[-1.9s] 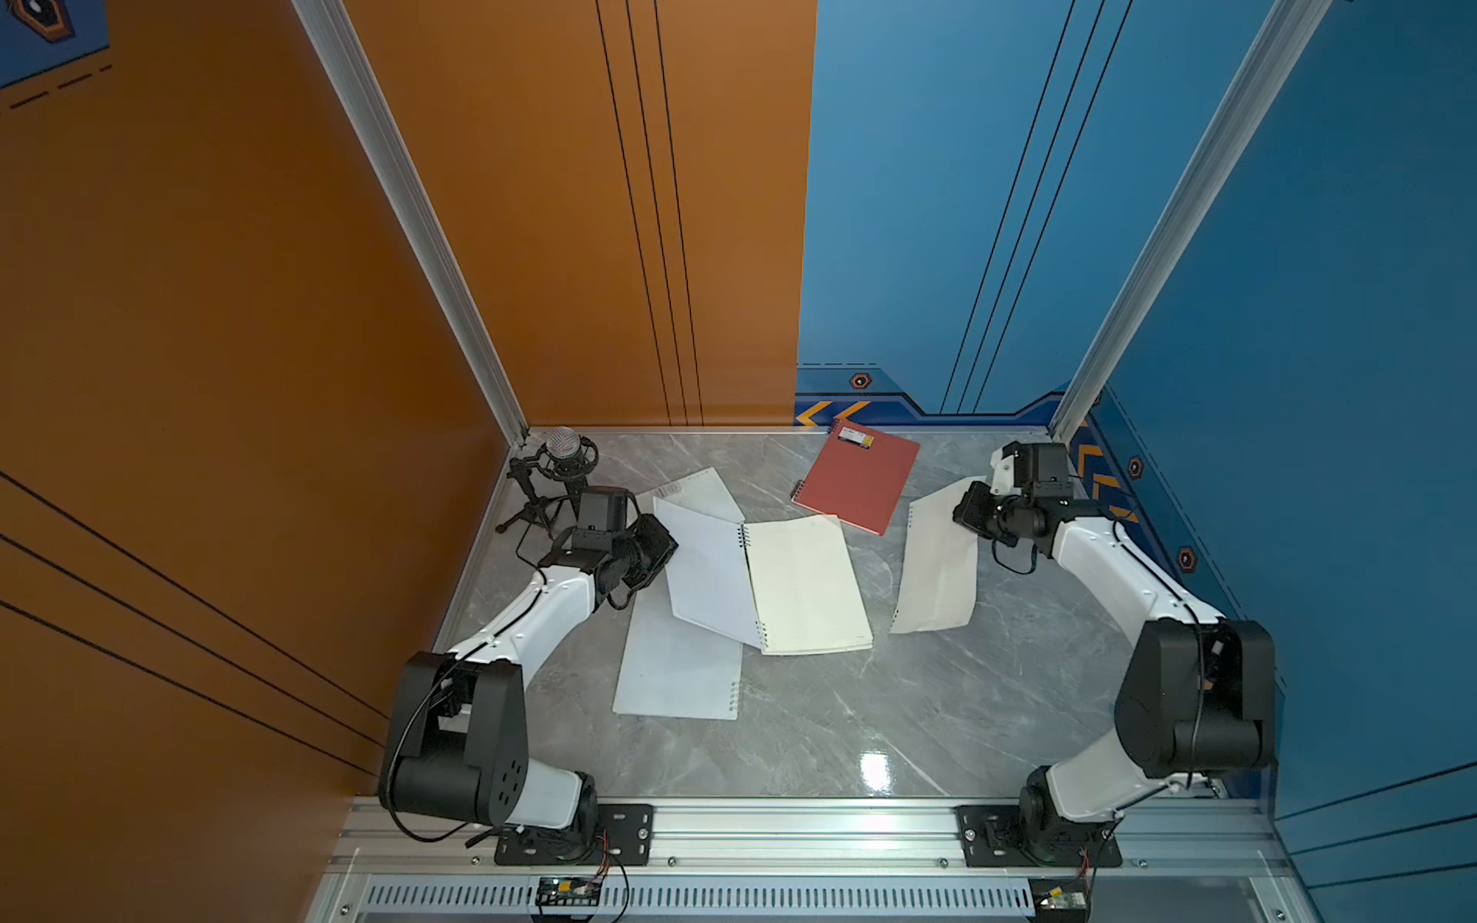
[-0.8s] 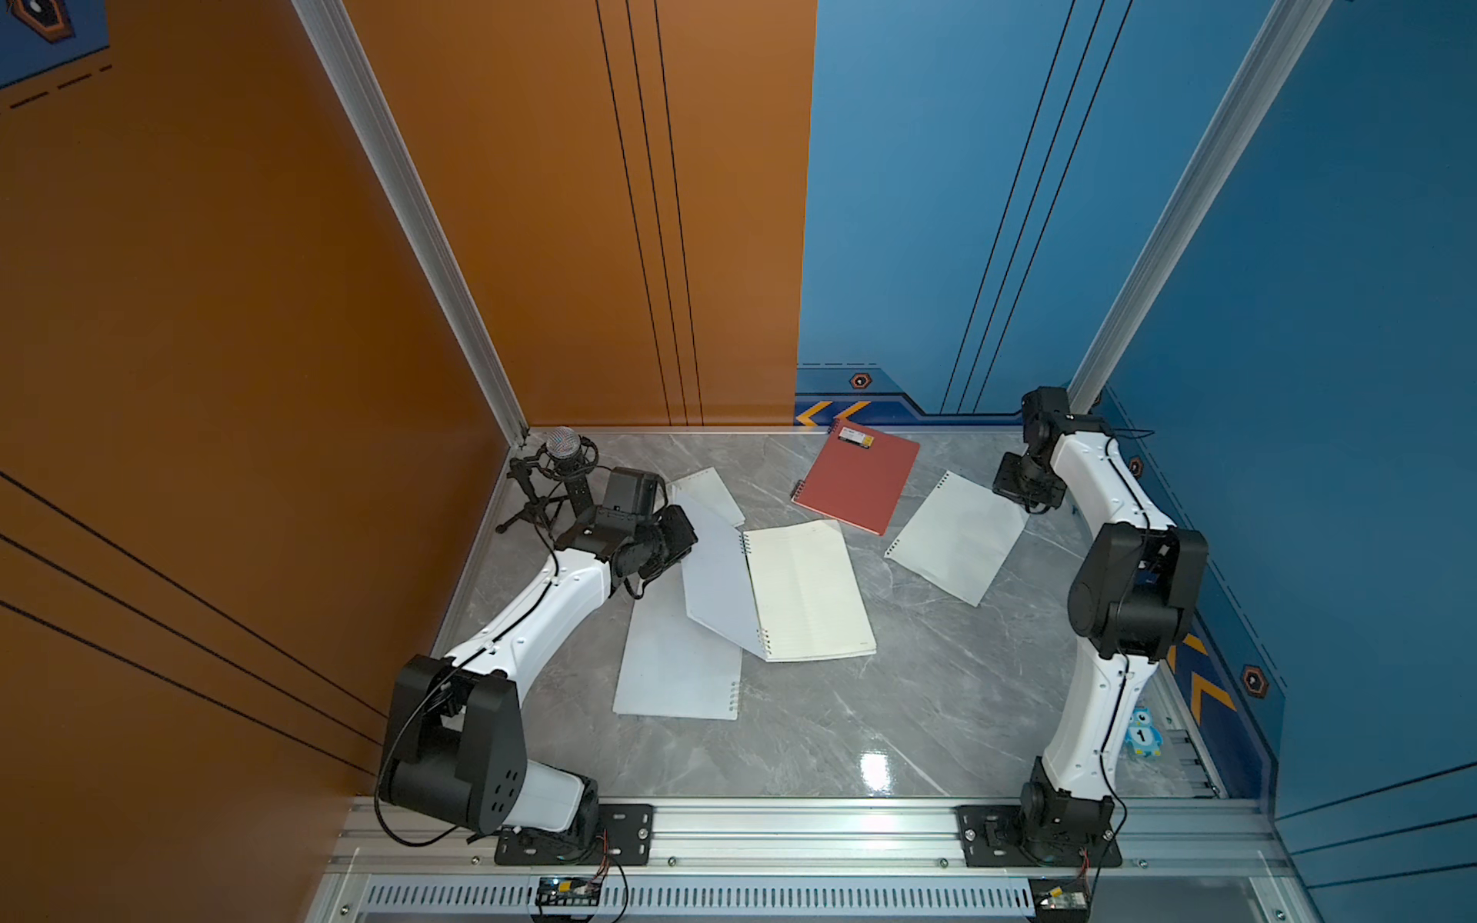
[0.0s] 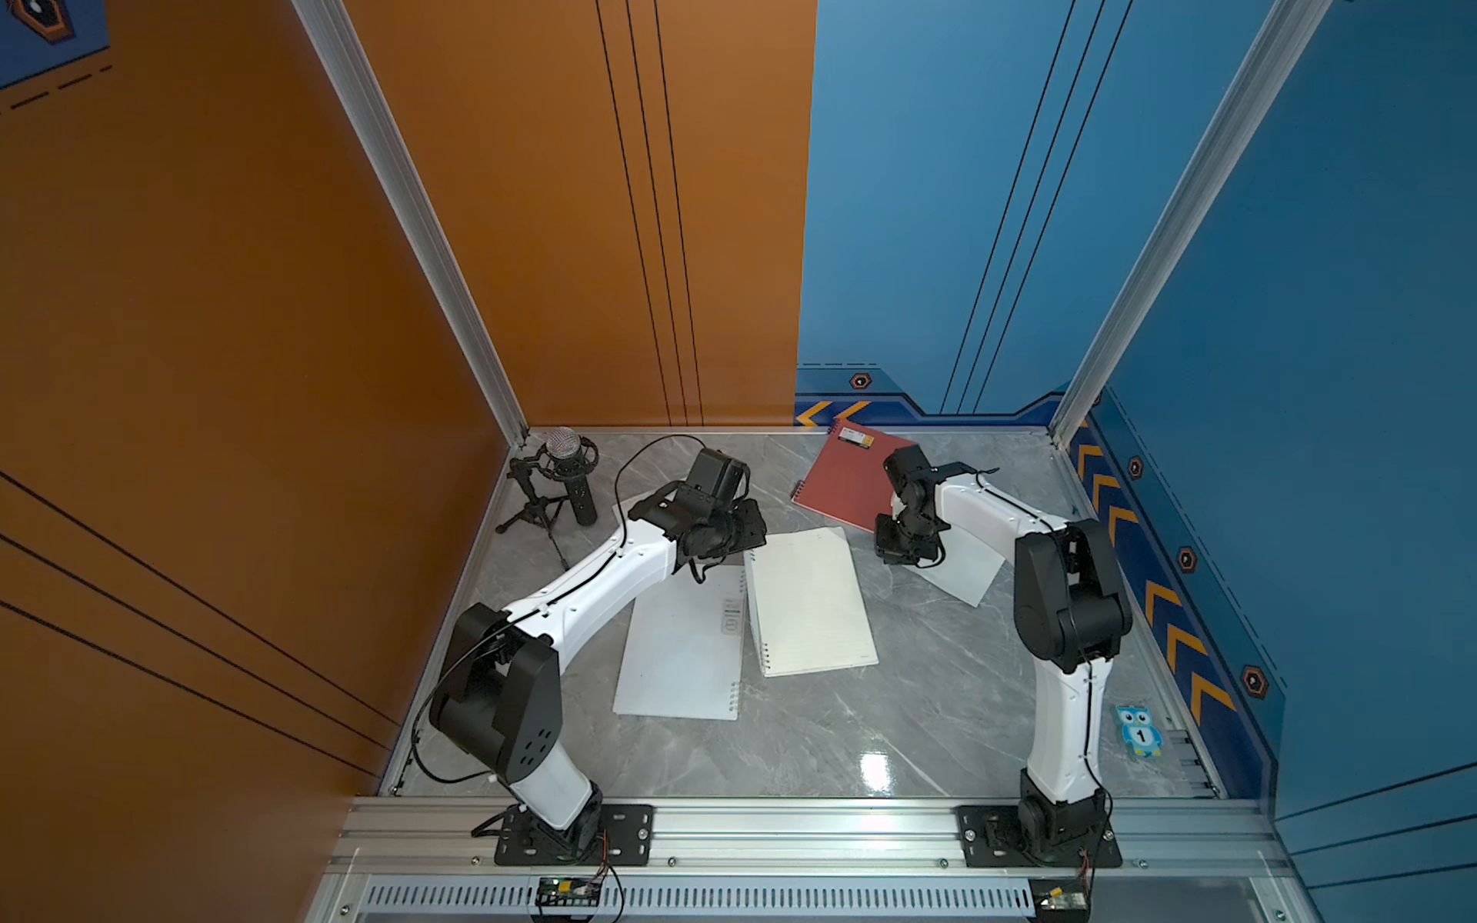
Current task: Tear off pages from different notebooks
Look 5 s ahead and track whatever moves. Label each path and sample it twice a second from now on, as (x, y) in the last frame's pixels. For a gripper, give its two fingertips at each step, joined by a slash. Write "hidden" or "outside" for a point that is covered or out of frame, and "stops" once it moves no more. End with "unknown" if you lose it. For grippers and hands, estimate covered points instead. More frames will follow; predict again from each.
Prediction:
loose cream page: (958, 538) (972, 533) (976, 533) (978, 529) stops
pale blue spiral notebook: (808, 600) (805, 600) (815, 602) (815, 602) (815, 602) (815, 602) (815, 602) (815, 602) (815, 602) (822, 599) (852, 609)
robot's left gripper: (741, 534)/(765, 528) (742, 530)/(794, 517) (777, 530)/(829, 519) (752, 562)/(804, 551) (751, 592)/(804, 584) (754, 614)/(807, 608) (754, 599)/(805, 591) (793, 608)/(845, 604) (751, 605)/(804, 594) (757, 608)/(808, 598) (807, 605)/(857, 599)
robot's right gripper: (886, 560)/(892, 561) (939, 569)/(958, 576) (960, 551)/(999, 563) (942, 522)/(975, 530) (974, 494)/(1006, 502) (903, 513)/(944, 519) (836, 581)/(870, 586) (864, 617)/(896, 625) (880, 609)/(913, 618) (851, 600)/(883, 605) (881, 624)/(914, 632)

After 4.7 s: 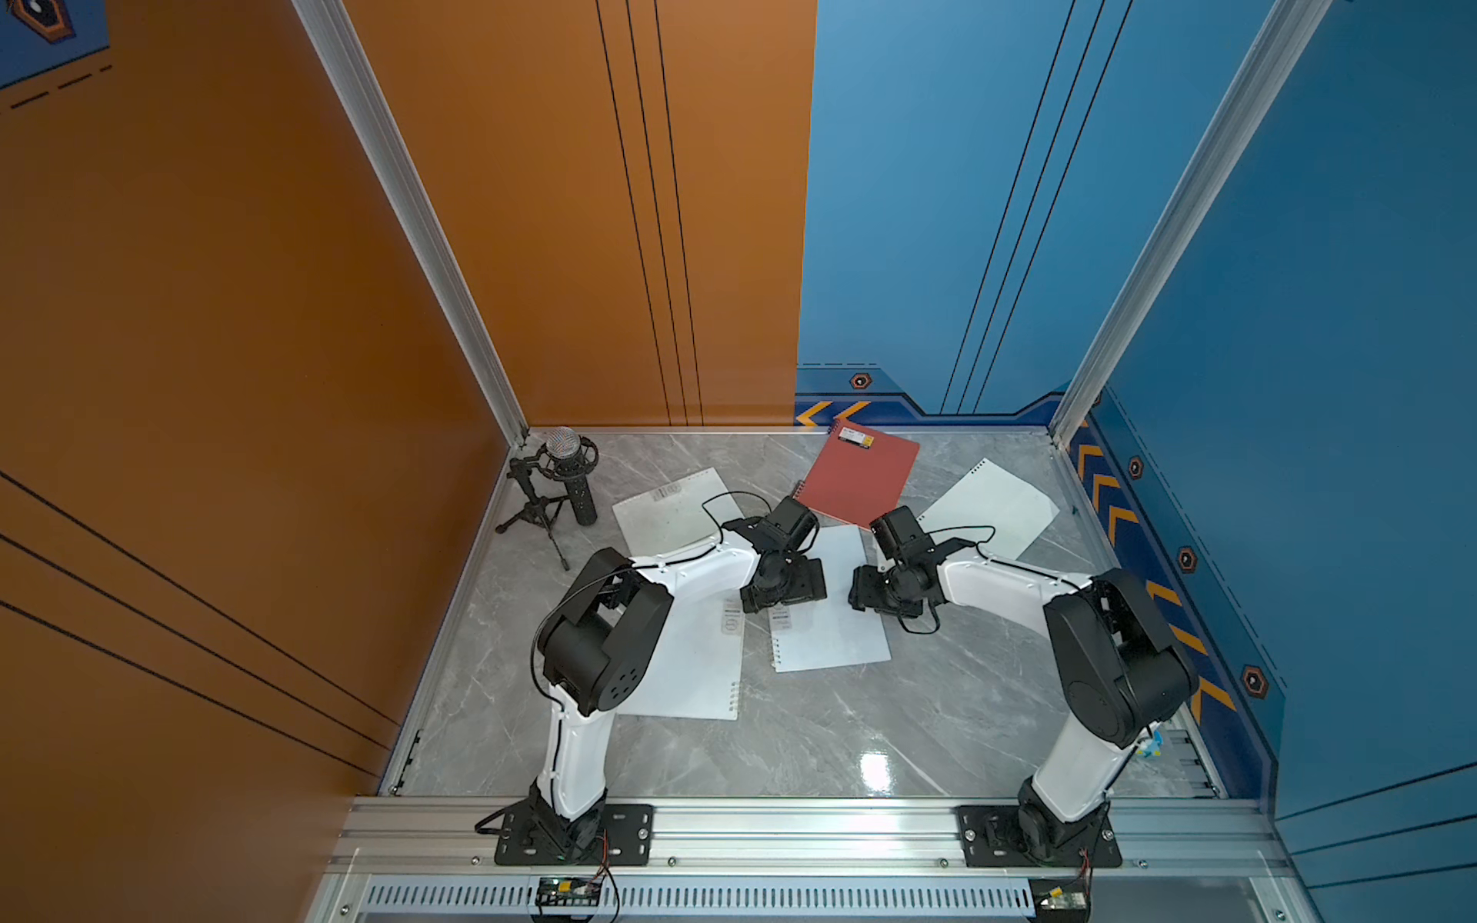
pale blue spiral notebook: (826, 598) (869, 616) (912, 635) (912, 635) (935, 653) (964, 680) (973, 676) (999, 671) (1022, 667) stops
pale blue spiral notebook: (683, 639) (683, 639) (683, 639) (683, 639) (683, 639) (683, 639) (683, 639) (683, 639) (683, 639) (683, 639) (723, 638)
robot's left gripper: (770, 603)/(820, 593) (840, 615)/(891, 610) (750, 571)/(799, 551) (671, 589)/(718, 561) (657, 595)/(704, 565) (650, 594)/(696, 563) (642, 598)/(687, 566) (637, 599)/(682, 566) (624, 605)/(668, 571) (625, 624)/(670, 592) (681, 602)/(728, 580)
robot's right gripper: (851, 600)/(883, 605) (914, 639)/(953, 652) (882, 599)/(929, 602) (829, 556)/(867, 553) (882, 583)/(906, 583) (882, 595)/(918, 595) (812, 693)/(851, 690) (885, 691)/(926, 699) (868, 616)/(913, 626) (763, 616)/(804, 614) (789, 592)/(829, 593)

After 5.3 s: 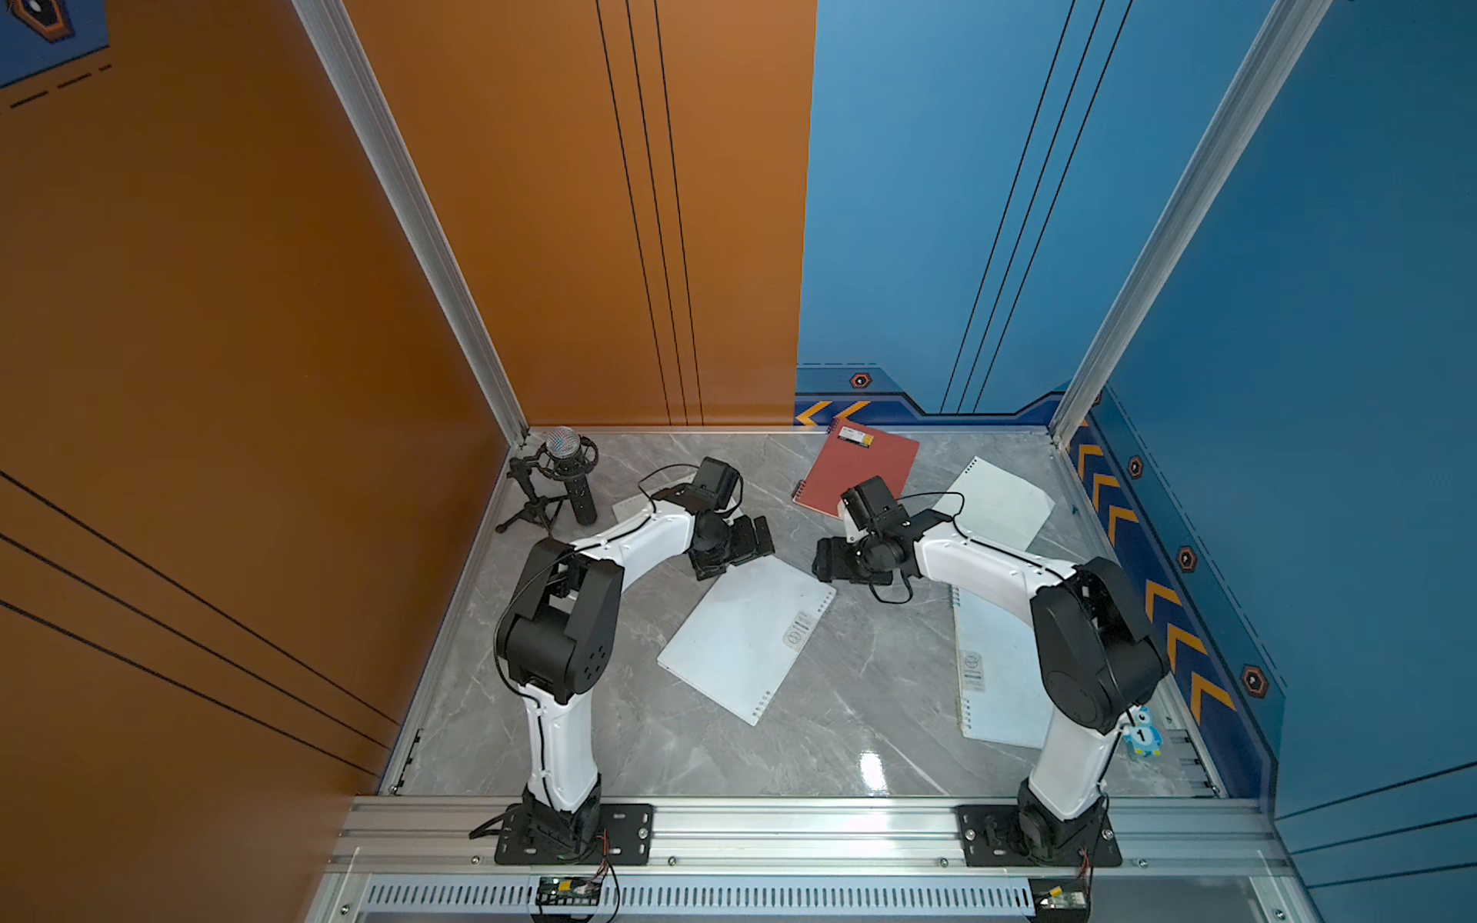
pale blue spiral notebook: (748, 637) (750, 639) (752, 641) (772, 638) (791, 635) (810, 632) (803, 631) (796, 630) (788, 629) (779, 625) (770, 622)
robot's left gripper: (726, 569)/(772, 550) (672, 644)/(723, 617) (679, 682)/(732, 658) (734, 579)/(783, 565) (715, 596)/(767, 581) (735, 628)/(789, 617) (740, 586)/(790, 575) (721, 602)/(772, 590) (734, 602)/(784, 589) (733, 579)/(783, 563) (699, 534)/(746, 510)
robot's right gripper: (812, 570)/(851, 573) (788, 585)/(825, 583) (789, 617)/(826, 611) (812, 707)/(854, 697) (825, 577)/(867, 578) (831, 618)/(870, 614) (813, 649)/(855, 641) (819, 636)/(857, 638) (813, 631)/(847, 635) (801, 608)/(835, 612) (744, 579)/(777, 577)

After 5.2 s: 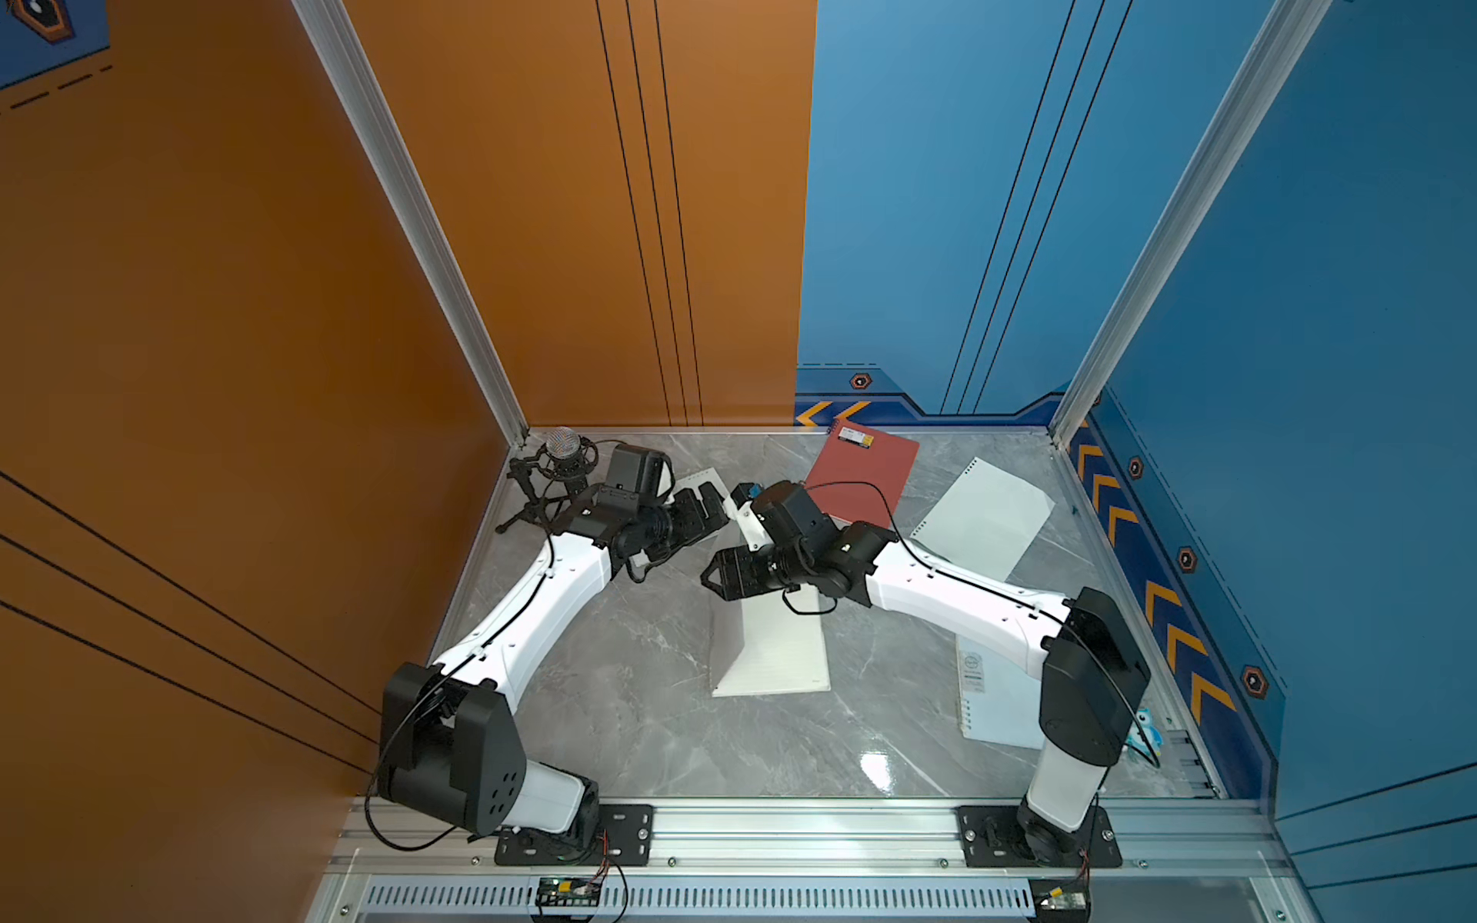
robot's left gripper: (689, 537)/(734, 510) (664, 566)/(705, 532) (655, 576)/(697, 540) (654, 575)/(698, 540) (661, 578)/(706, 544) (653, 559)/(692, 520) (662, 537)/(699, 498) (686, 544)/(705, 524) (729, 510)/(730, 510) (696, 512)/(696, 511) (663, 531)/(663, 530)
robot's right gripper: (702, 581)/(734, 574) (679, 602)/(712, 590) (673, 609)/(705, 594) (679, 611)/(710, 596) (694, 607)/(709, 600) (696, 614)/(703, 610) (692, 618)/(698, 613) (706, 605)/(714, 600) (735, 587)/(755, 577) (791, 589)/(826, 587) (797, 622)/(825, 625)

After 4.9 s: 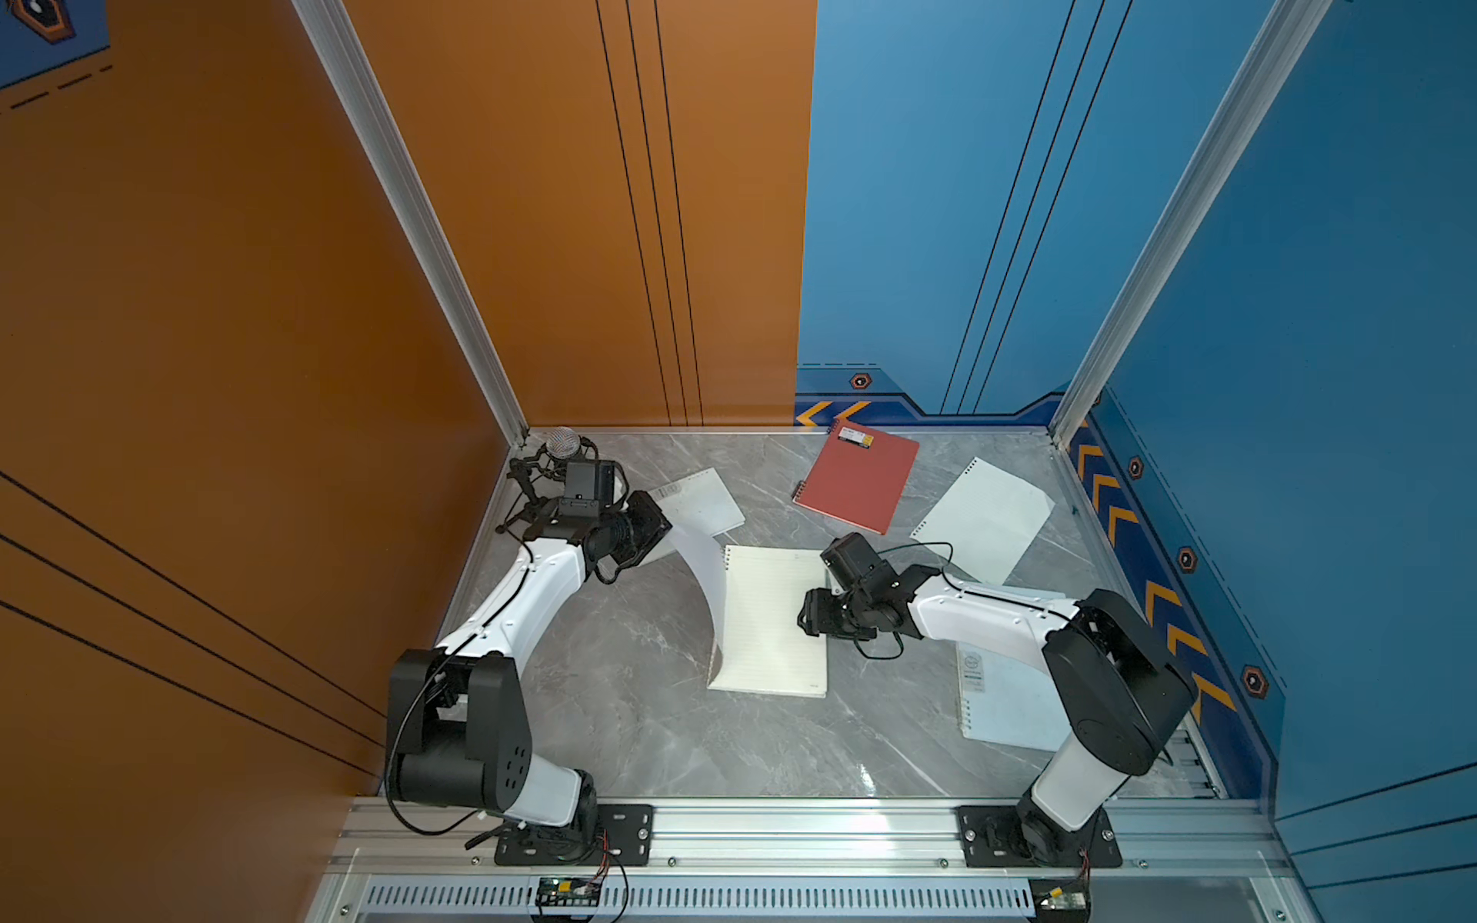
robot's right gripper: (799, 621)/(829, 625) (798, 612)/(827, 617) (806, 611)/(838, 615) (812, 615)/(840, 617) (809, 618)/(835, 619) (784, 616)/(810, 614) (759, 608)/(785, 598) (772, 614)/(797, 602) (782, 633)/(811, 627) (780, 628)/(811, 628) (793, 613)/(825, 615)

